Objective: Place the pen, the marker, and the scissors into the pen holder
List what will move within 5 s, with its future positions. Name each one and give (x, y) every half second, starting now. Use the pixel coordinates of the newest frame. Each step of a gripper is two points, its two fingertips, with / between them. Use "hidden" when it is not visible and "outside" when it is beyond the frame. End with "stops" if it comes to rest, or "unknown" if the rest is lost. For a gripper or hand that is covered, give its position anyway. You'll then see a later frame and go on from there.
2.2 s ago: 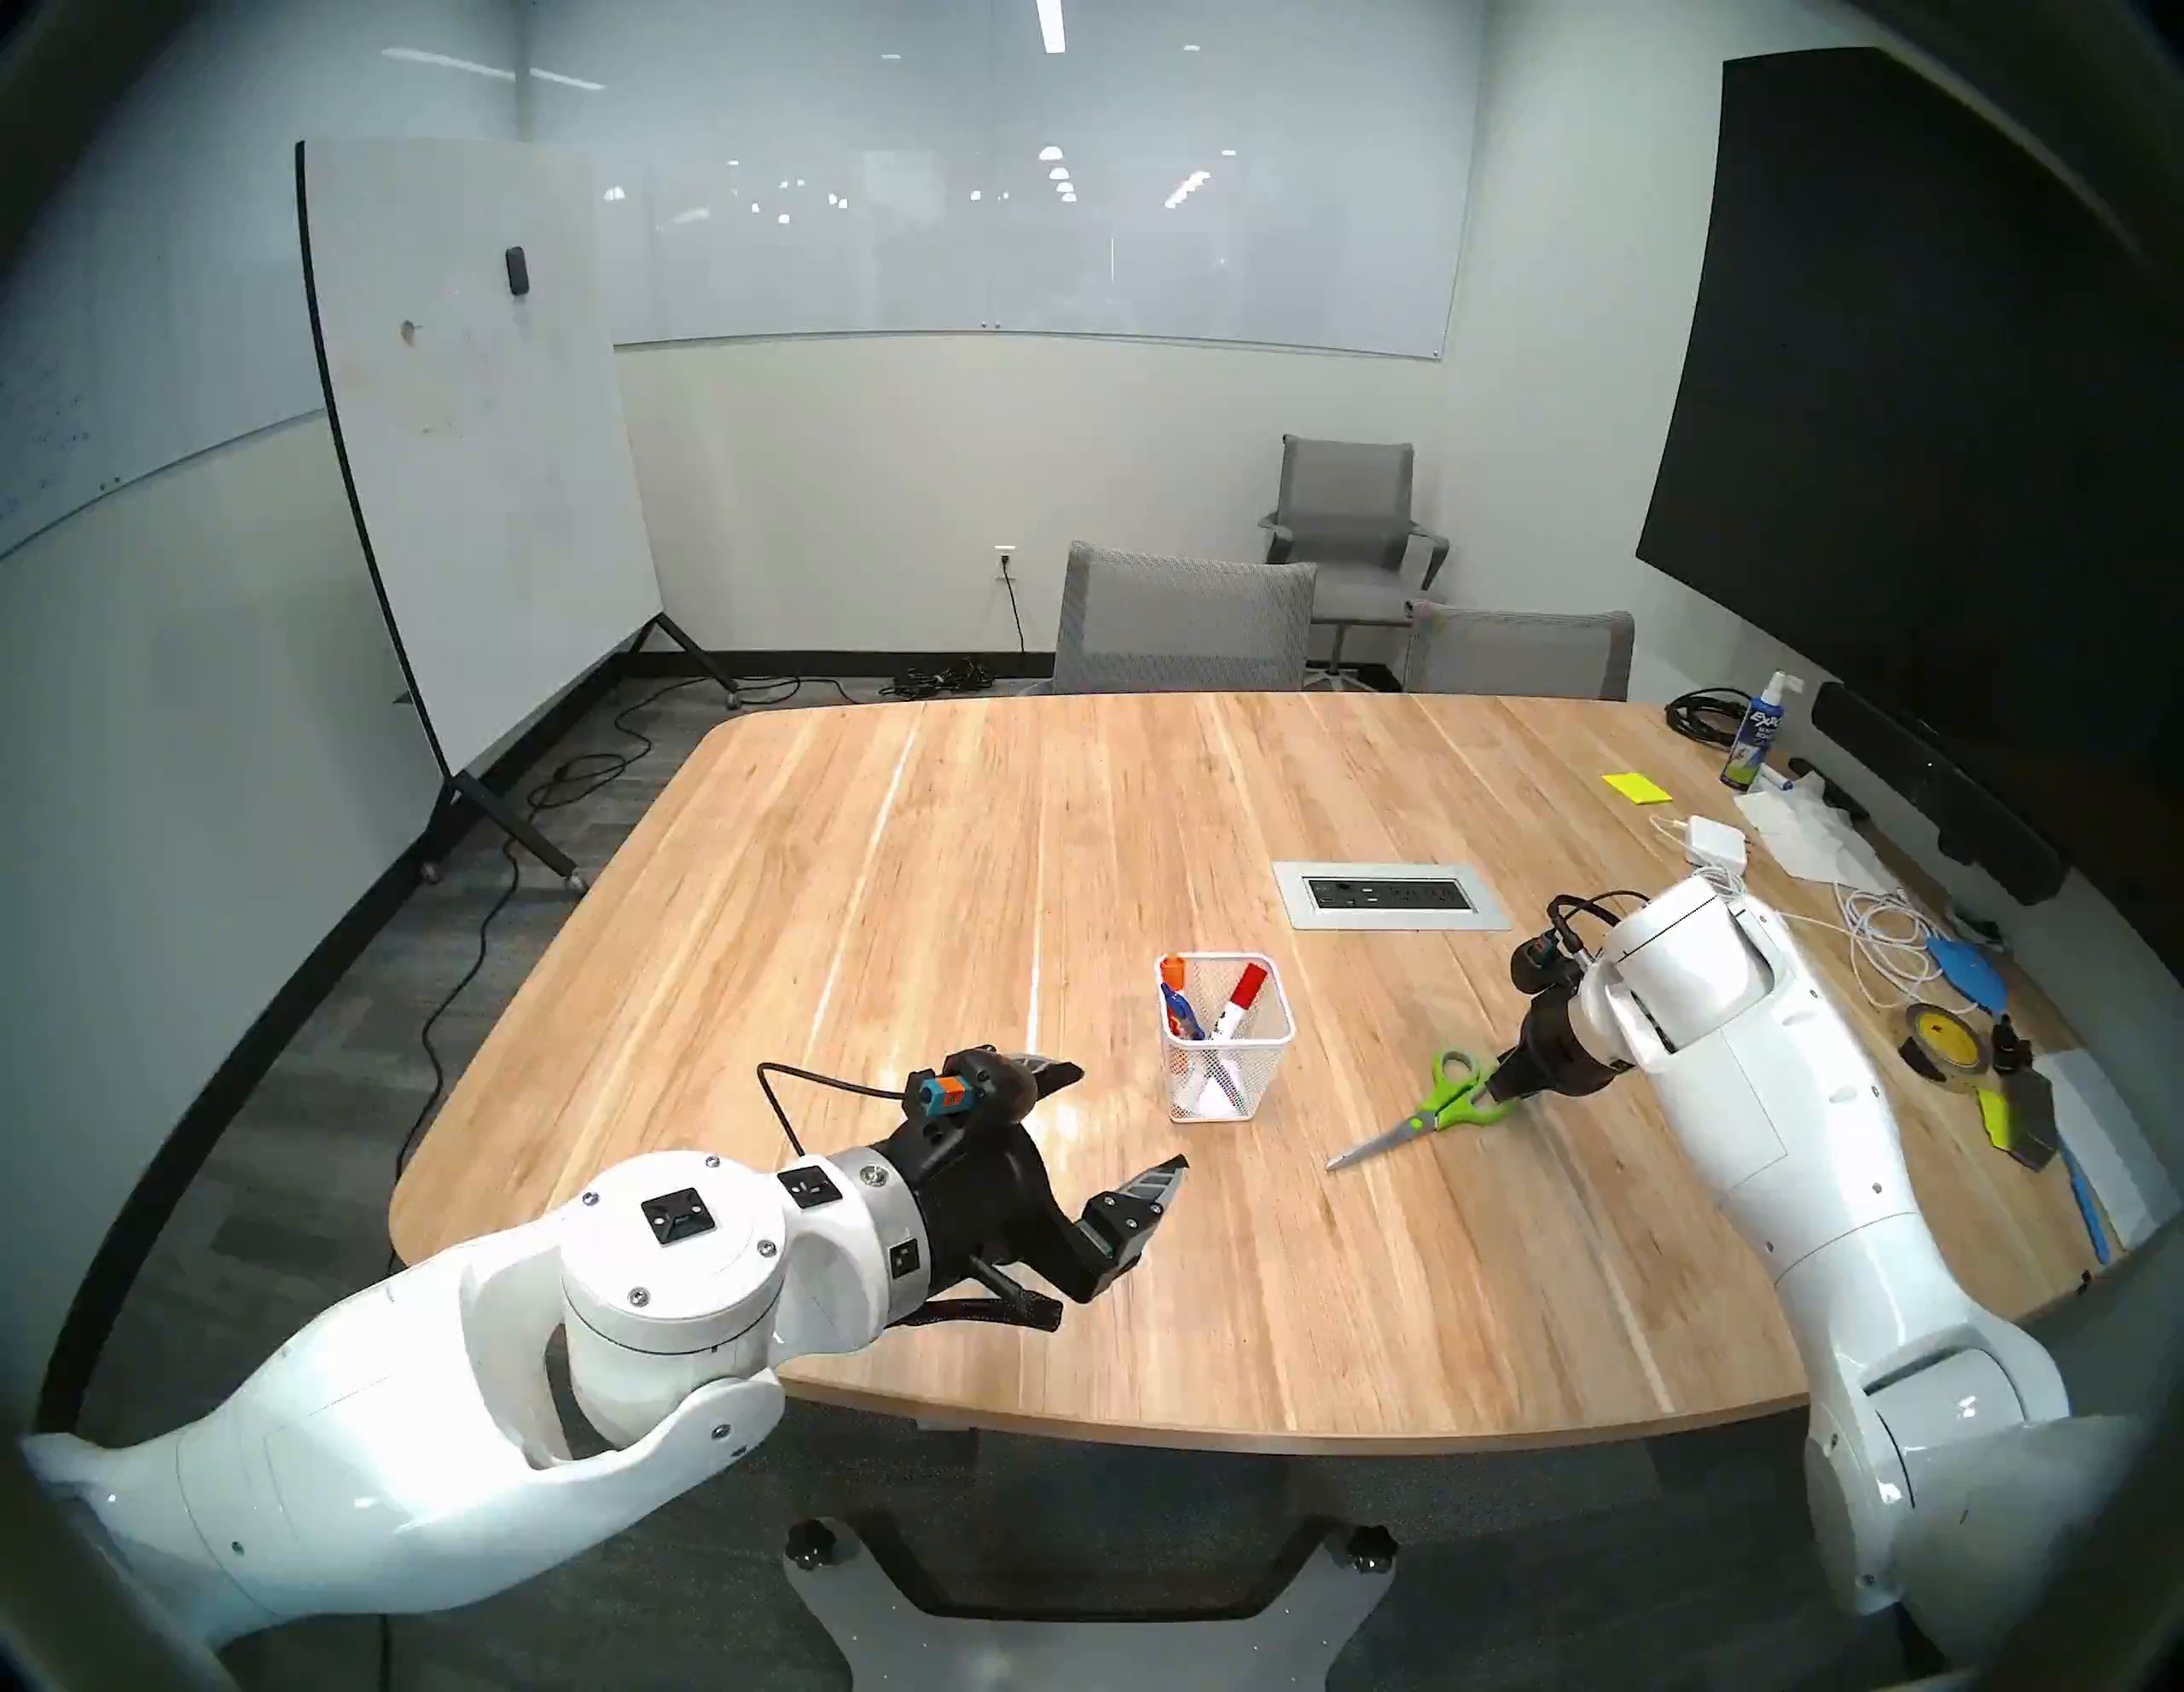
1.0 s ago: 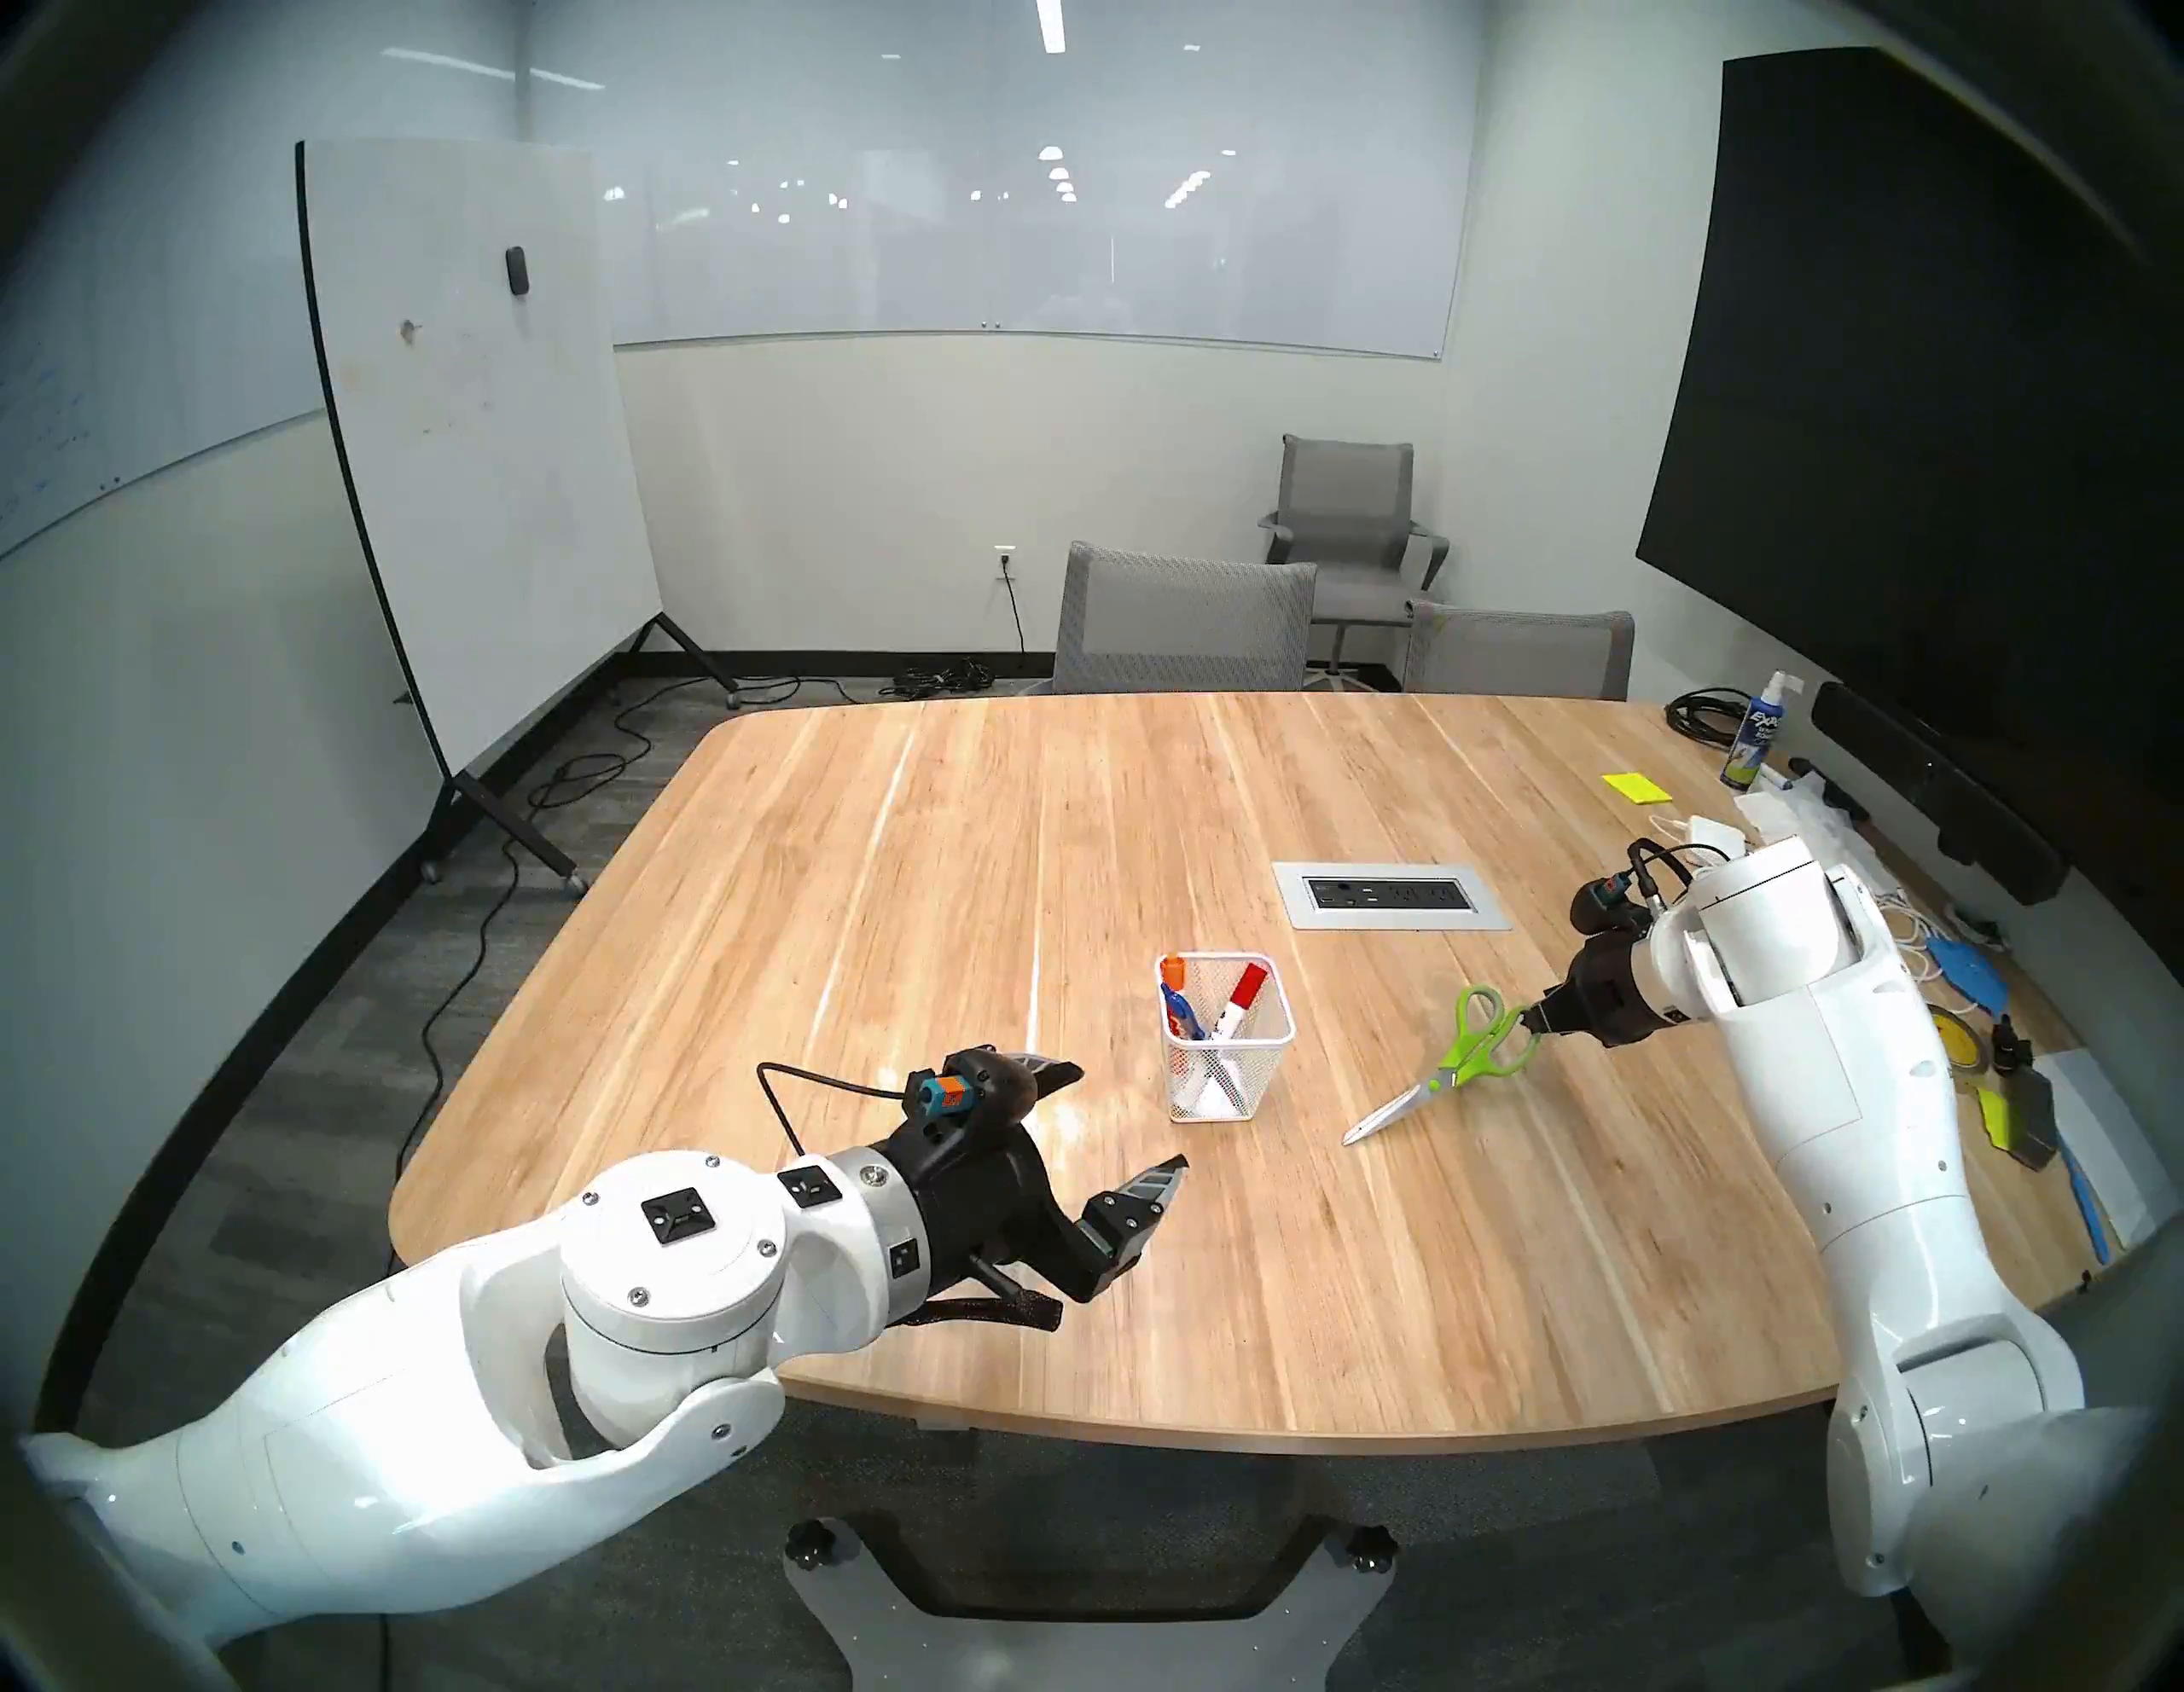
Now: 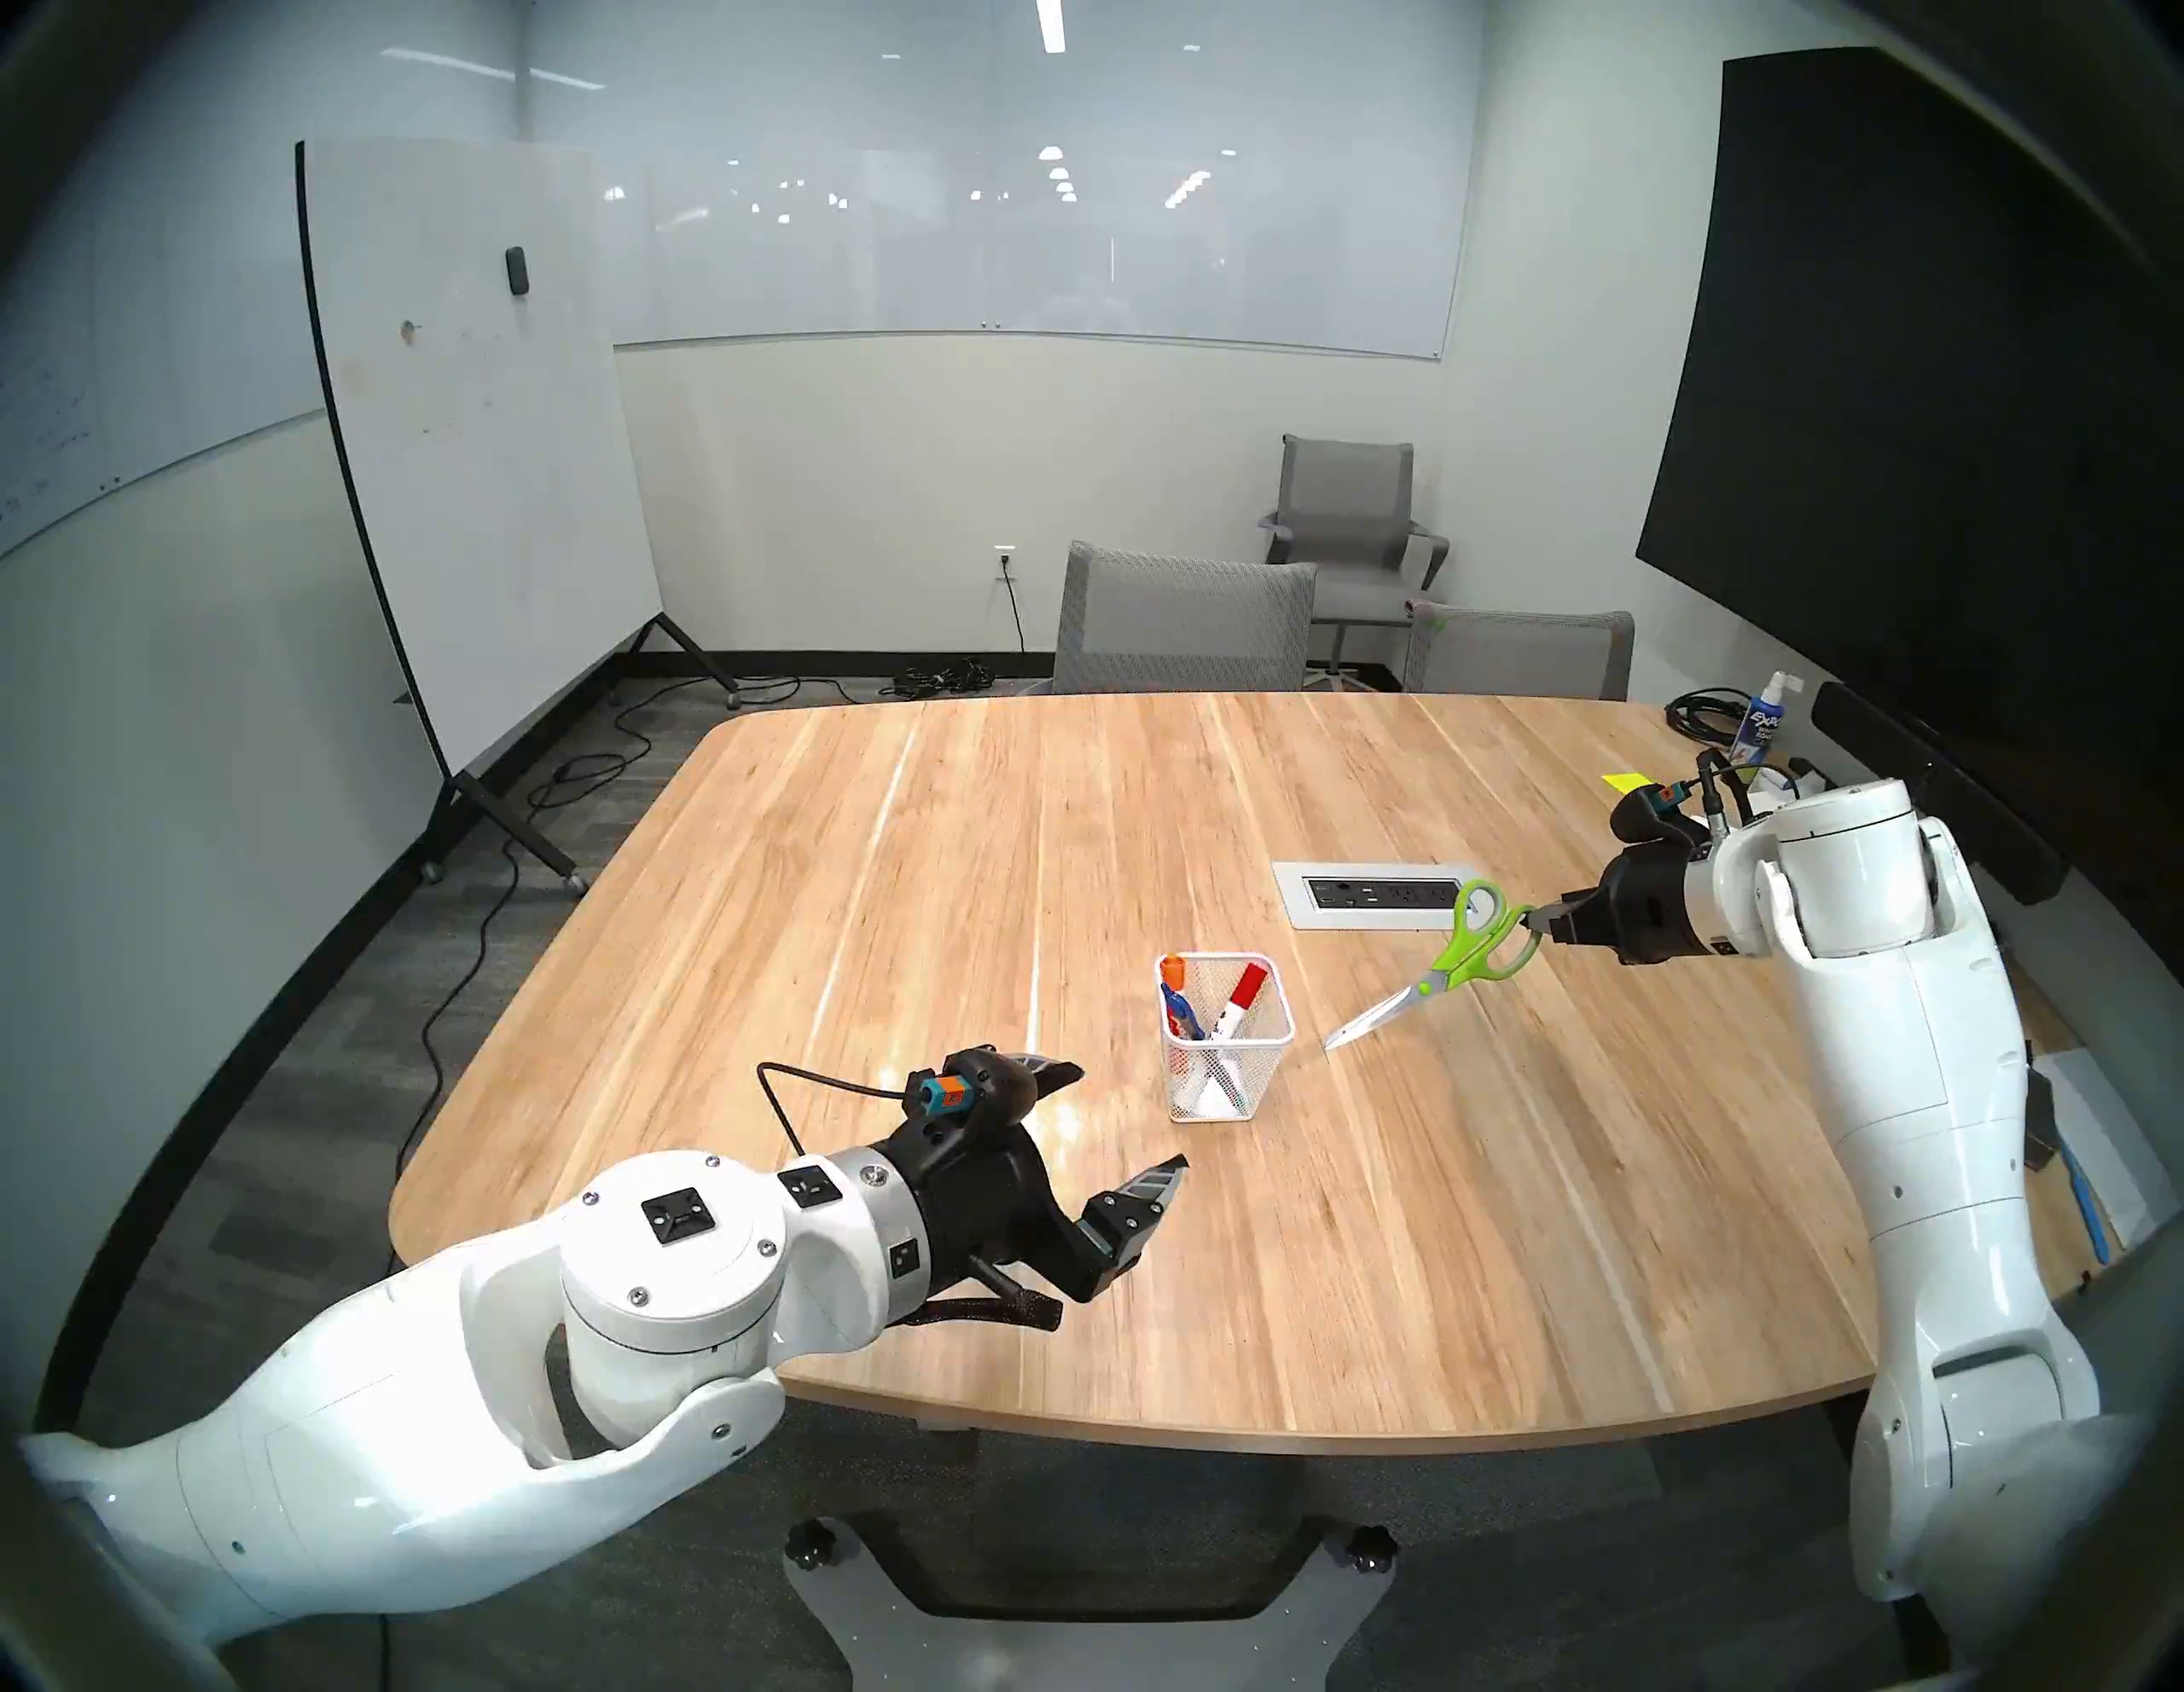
green-handled scissors: (1443, 955) (1443, 918) (1432, 891) (1421, 864) (1409, 863) (1395, 877) (1381, 888) (1376, 896) (1370, 911) (1363, 920) (1355, 921)
robot's right gripper: (1534, 915)/(1531, 916) (1535, 869)/(1532, 870) (1546, 809)/(1543, 809) (1522, 796)/(1520, 797) (1507, 805)/(1503, 807) (1496, 815)/(1492, 817) (1481, 822)/(1477, 823) (1480, 822)/(1477, 823) (1474, 837)/(1471, 839) stops

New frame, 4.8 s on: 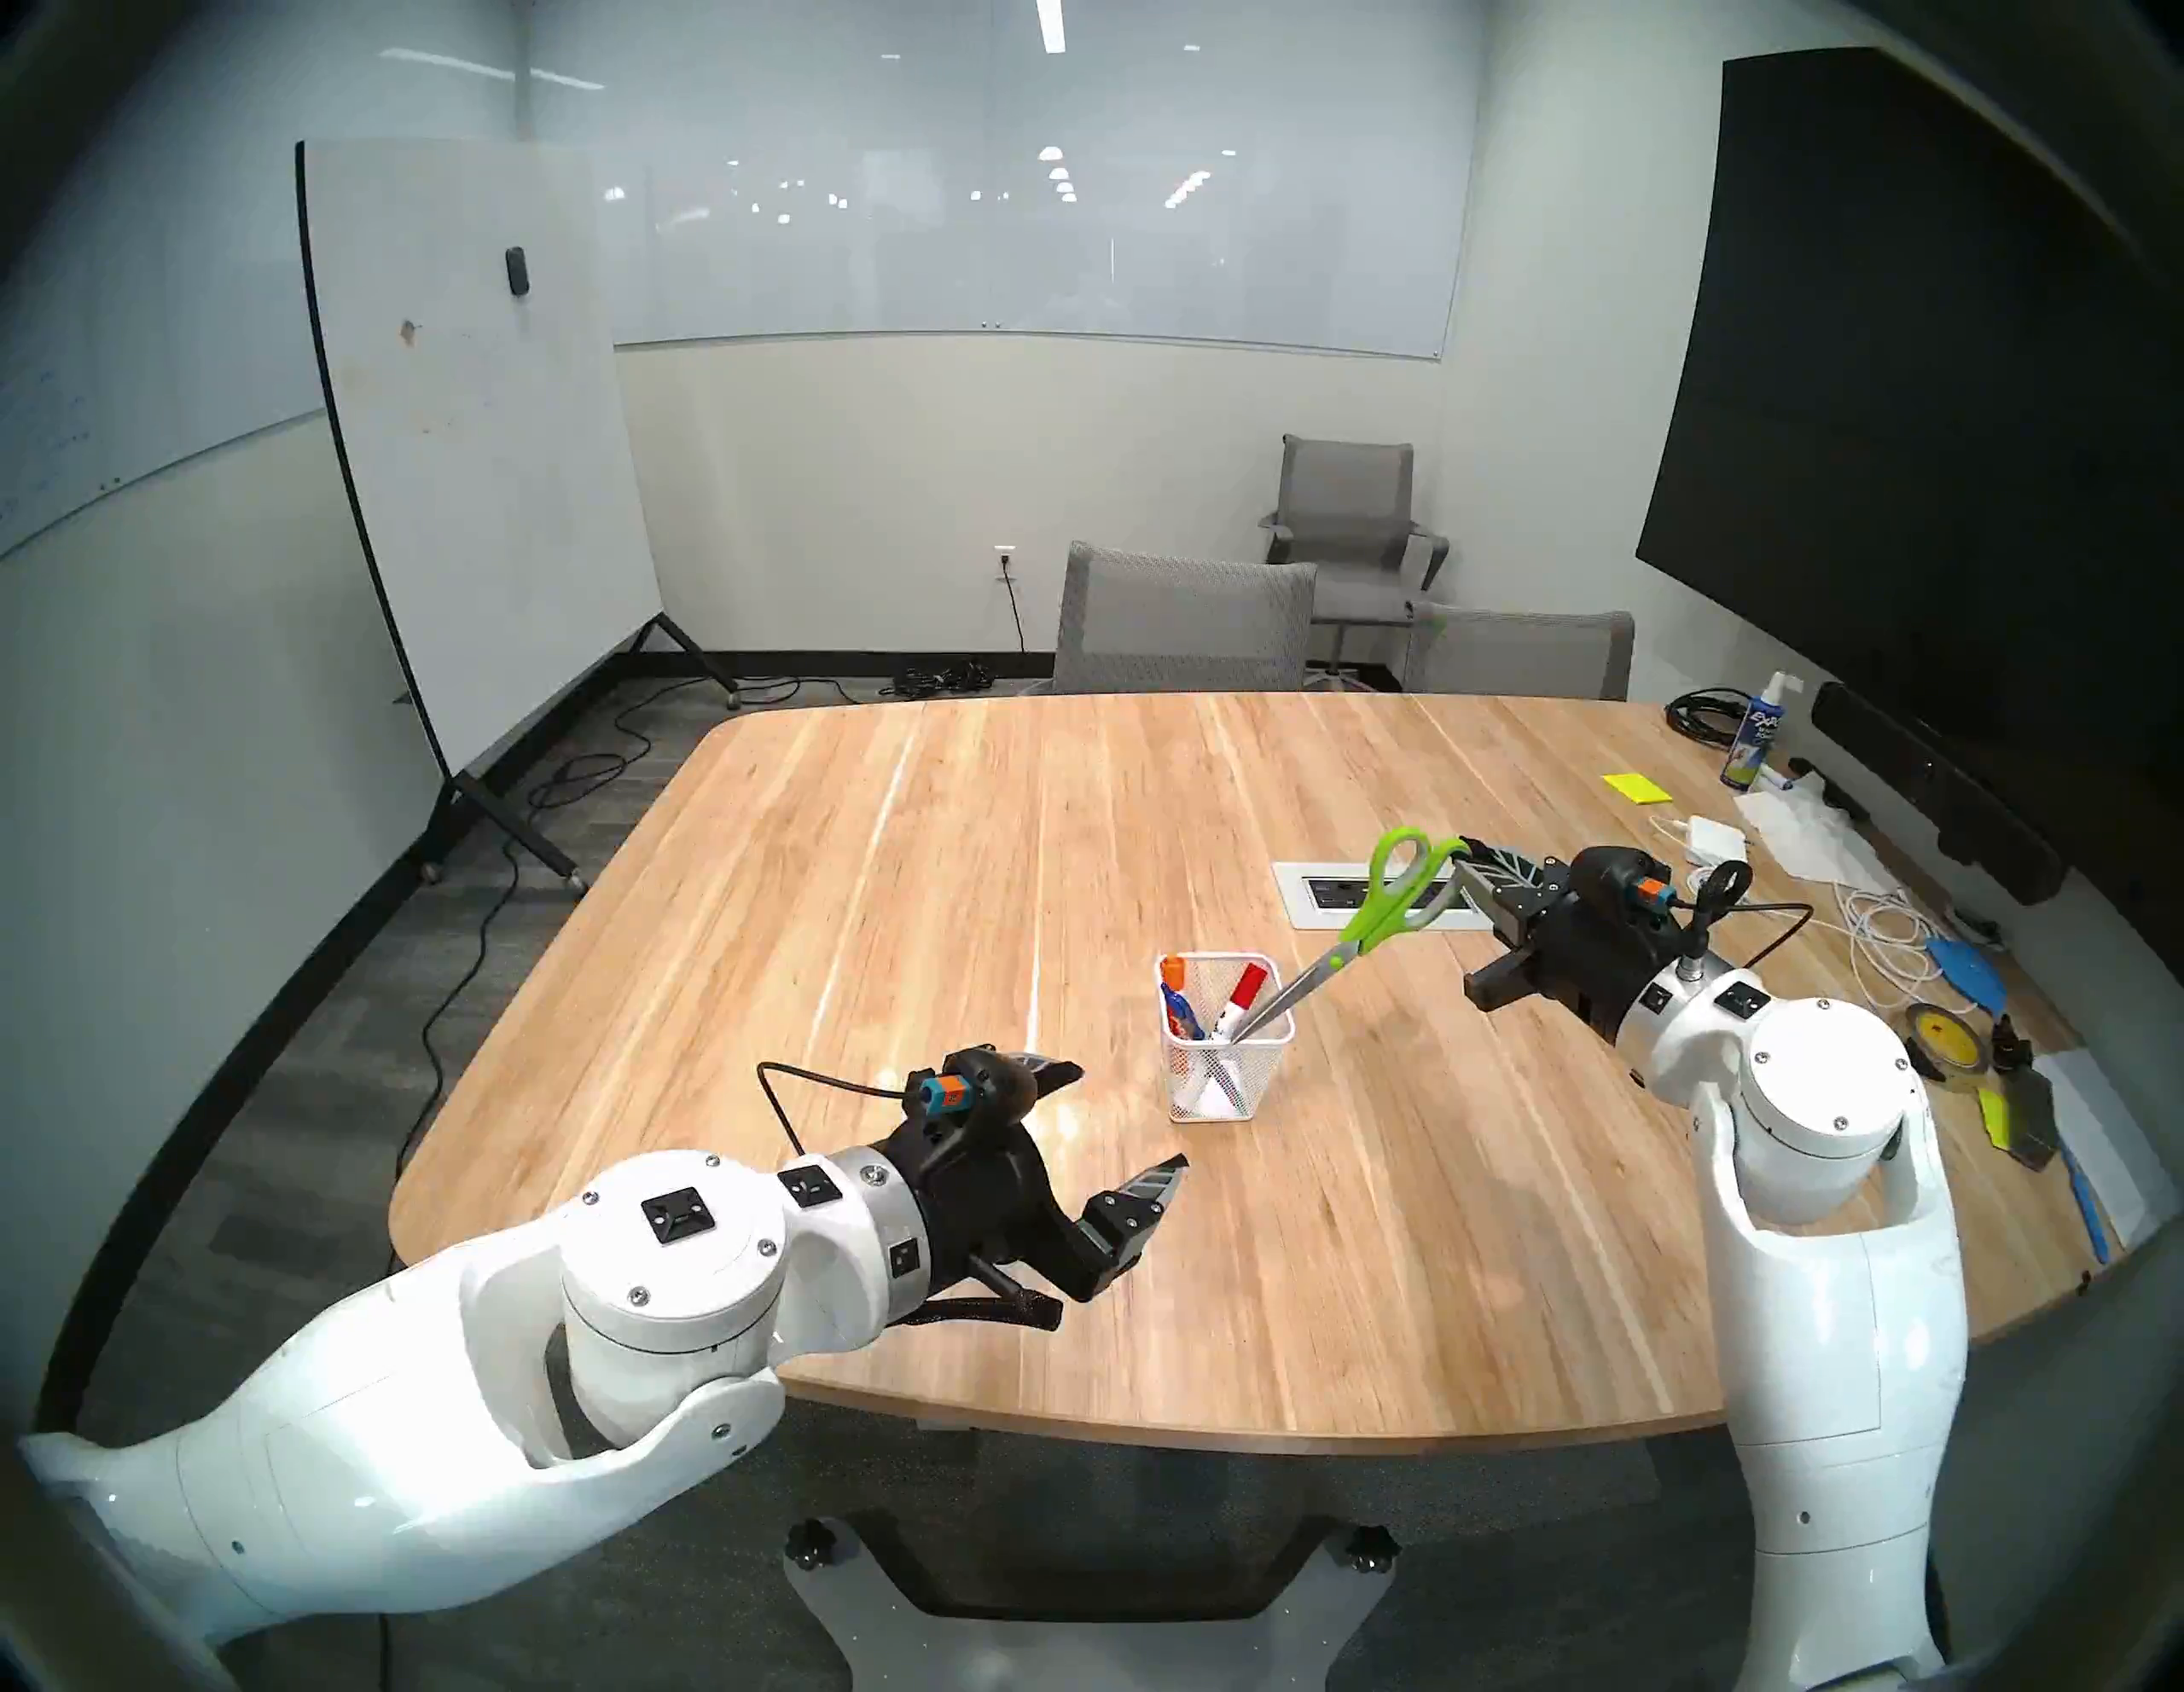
green-handled scissors: (1358, 925) (1350, 916) (1341, 911) (1341, 914) (1344, 935) (1331, 938) (1314, 940) (1299, 946) (1287, 952) (1282, 964) (1280, 979)
robot's right gripper: (1466, 845)/(1463, 847) (1458, 840)/(1455, 842) (1451, 837)/(1448, 839) (1450, 836)/(1446, 838) (1453, 860)/(1450, 861) (1440, 857)/(1436, 859) (1422, 855)/(1418, 858) (1396, 864)/(1393, 866) (1382, 868)/(1378, 870) (1374, 877)/(1370, 880) (1369, 893)/(1366, 896)

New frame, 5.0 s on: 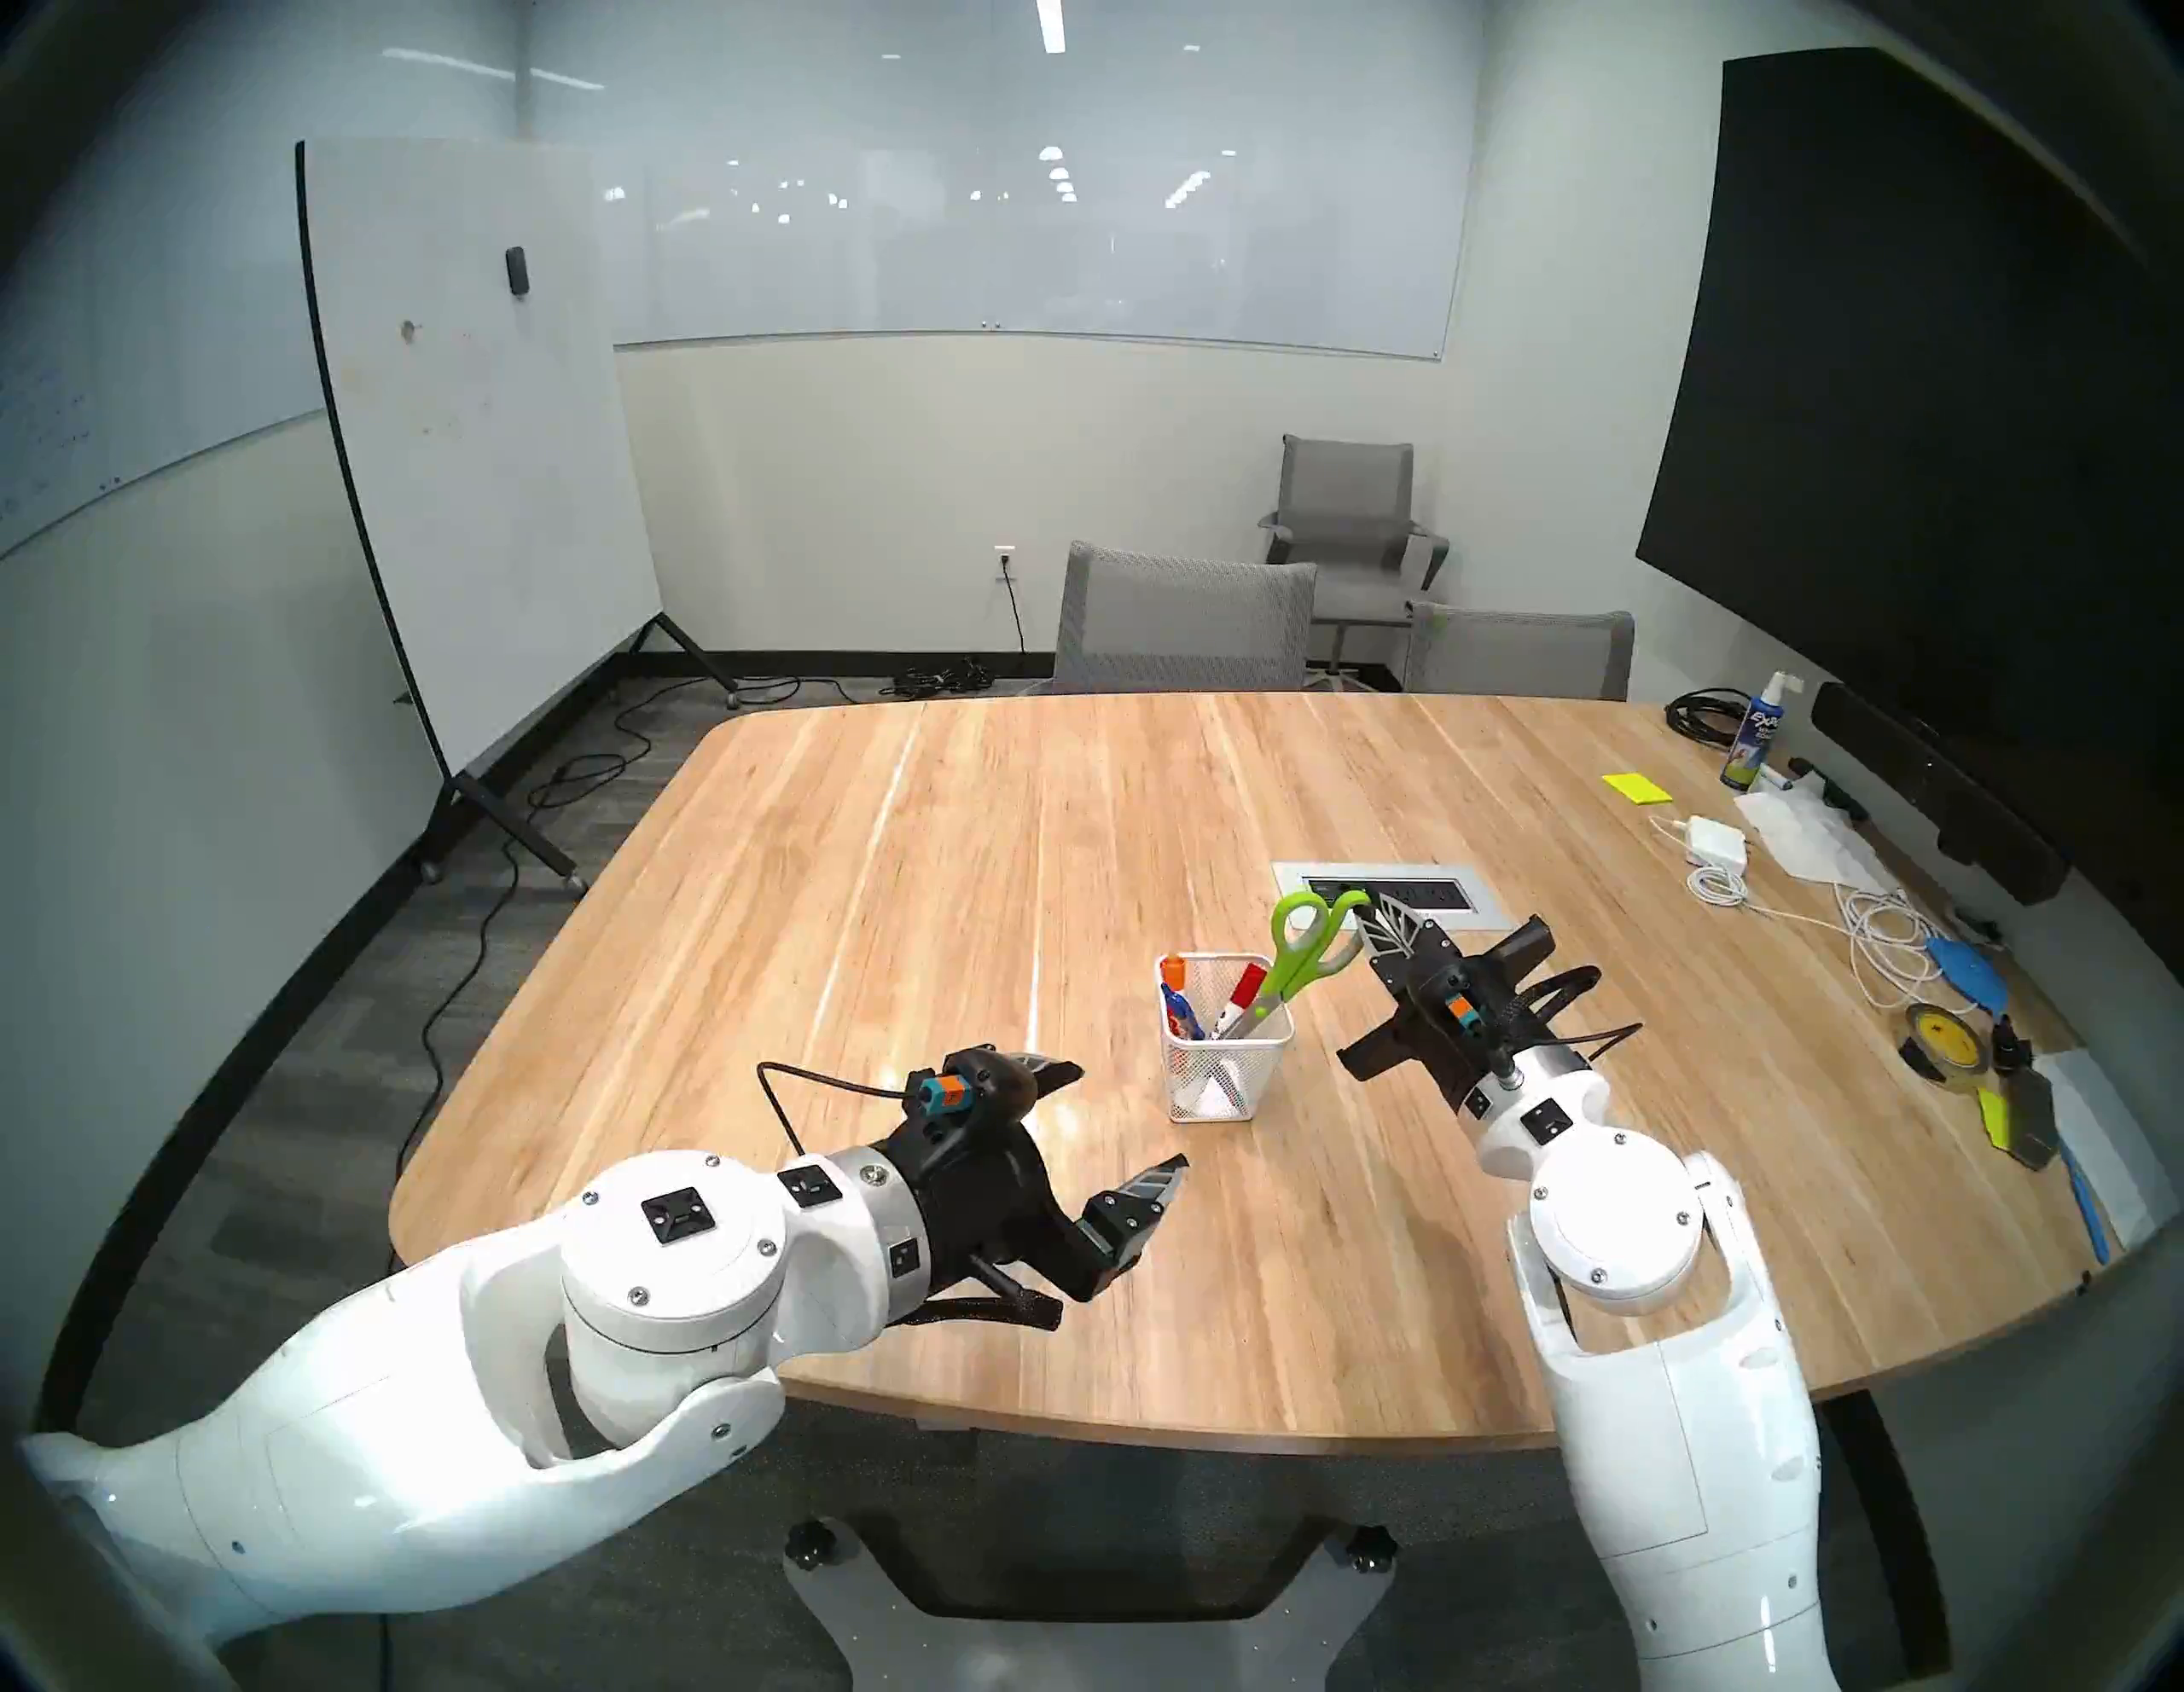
green-handled scissors: (1280, 979) (1267, 995) (1251, 1007) stops
robot's right gripper: (1369, 893)/(1366, 896) (1352, 911)/(1348, 913) (1338, 924)/(1335, 927) (1380, 898)/(1291, 965) (1402, 886)/(1311, 953) (1408, 886)/(1319, 957) (1419, 906)/(1337, 980) (1488, 936)/(1421, 999) (1549, 937)/(1488, 991) (1559, 966)/(1509, 1027) (1555, 1049)/(1525, 1120)

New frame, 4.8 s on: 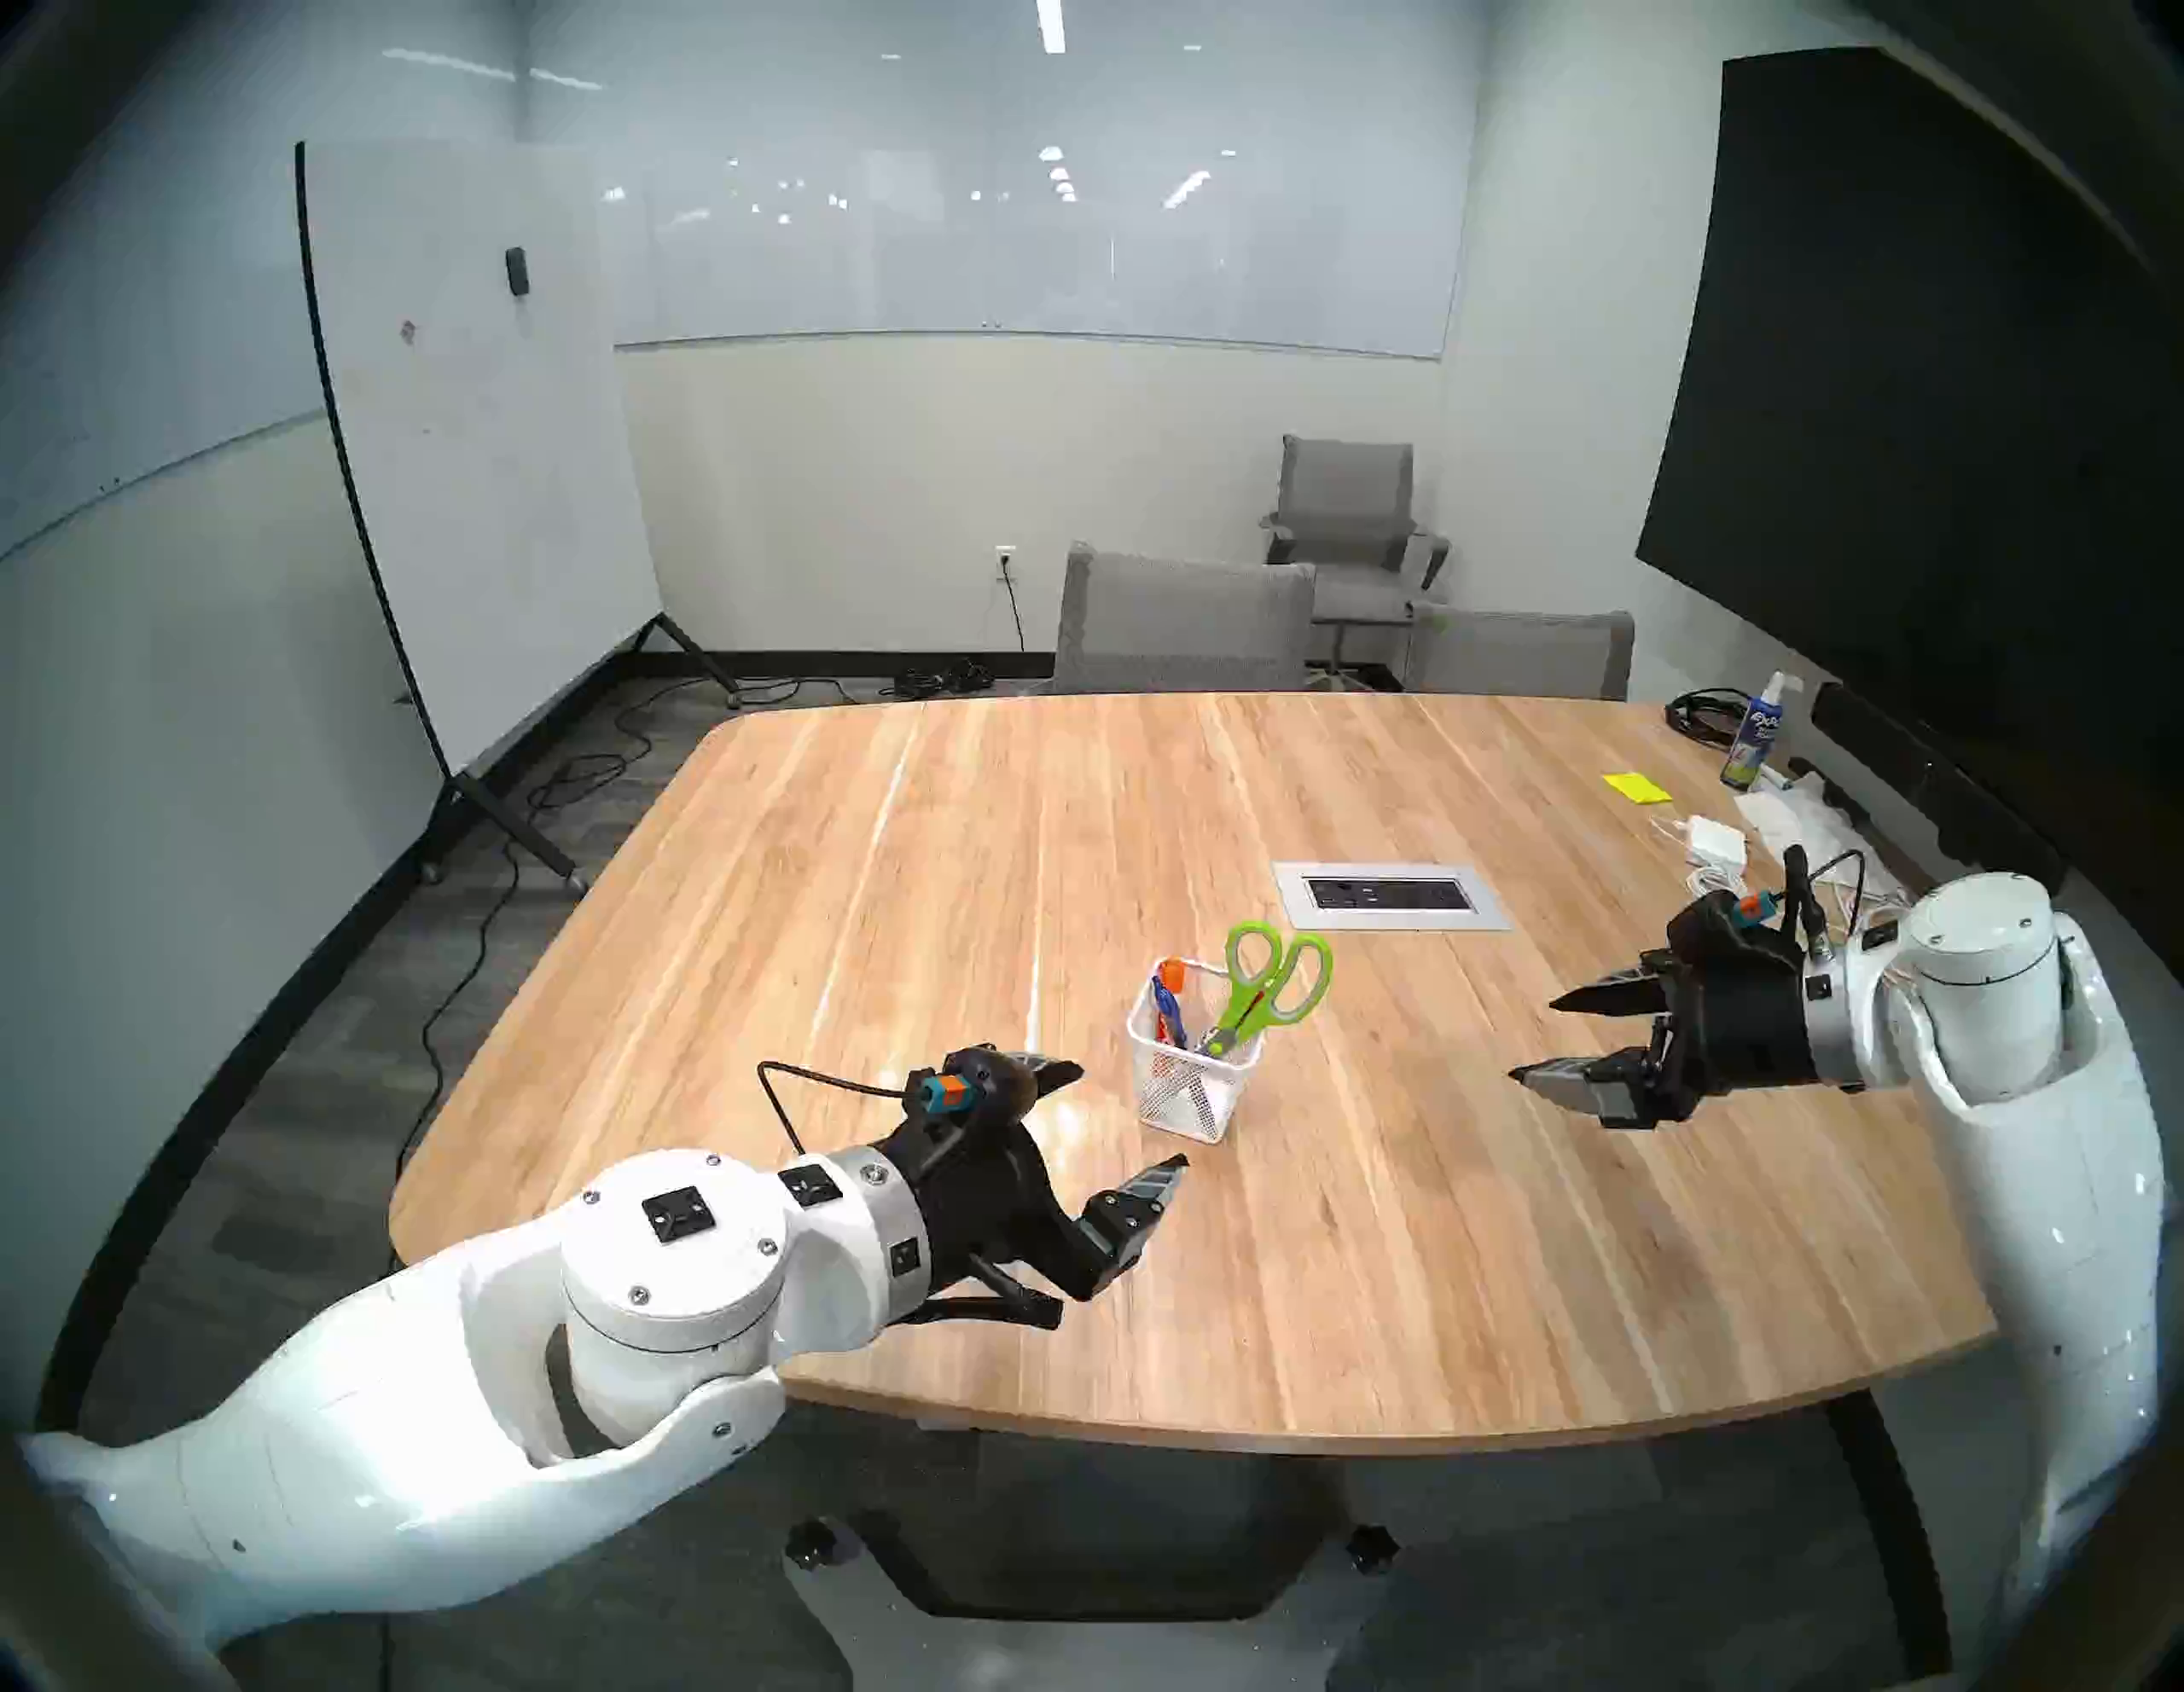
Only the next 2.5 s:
robot's right gripper: (1555, 1011)/(1516, 1078) (1554, 1084)/(1530, 1156) (1503, 1106)/(1477, 1167) (1490, 1094)/(1455, 1154) (1482, 1094)/(1441, 1153) (1480, 1089)/(1437, 1147)

